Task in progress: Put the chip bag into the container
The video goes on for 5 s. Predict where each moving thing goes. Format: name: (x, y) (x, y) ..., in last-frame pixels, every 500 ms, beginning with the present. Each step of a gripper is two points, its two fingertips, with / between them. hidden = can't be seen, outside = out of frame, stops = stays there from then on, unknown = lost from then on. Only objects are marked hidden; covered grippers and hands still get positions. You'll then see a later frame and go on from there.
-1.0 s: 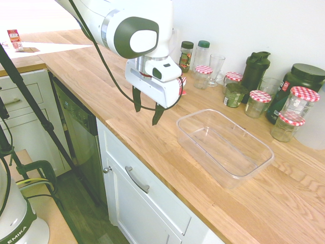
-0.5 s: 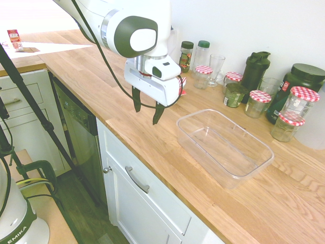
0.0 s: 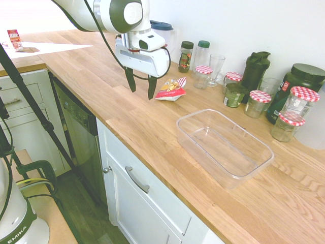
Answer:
red and yellow chip bag: (172, 90) (172, 90) (172, 90) (172, 90) (172, 90) (172, 91) (172, 91) (173, 91) (173, 89) (182, 74) (219, 94)
gripper: (151, 99)/(135, 91) (157, 74)/(142, 70) (169, 63)/(154, 62) (181, 68)/(165, 67) (184, 79)/(168, 77) (183, 82)/(166, 80) (181, 84)/(168, 82) (179, 86)/(171, 85) (175, 83)/(175, 83) (187, 65)/(187, 65) (220, 82)/(220, 82)

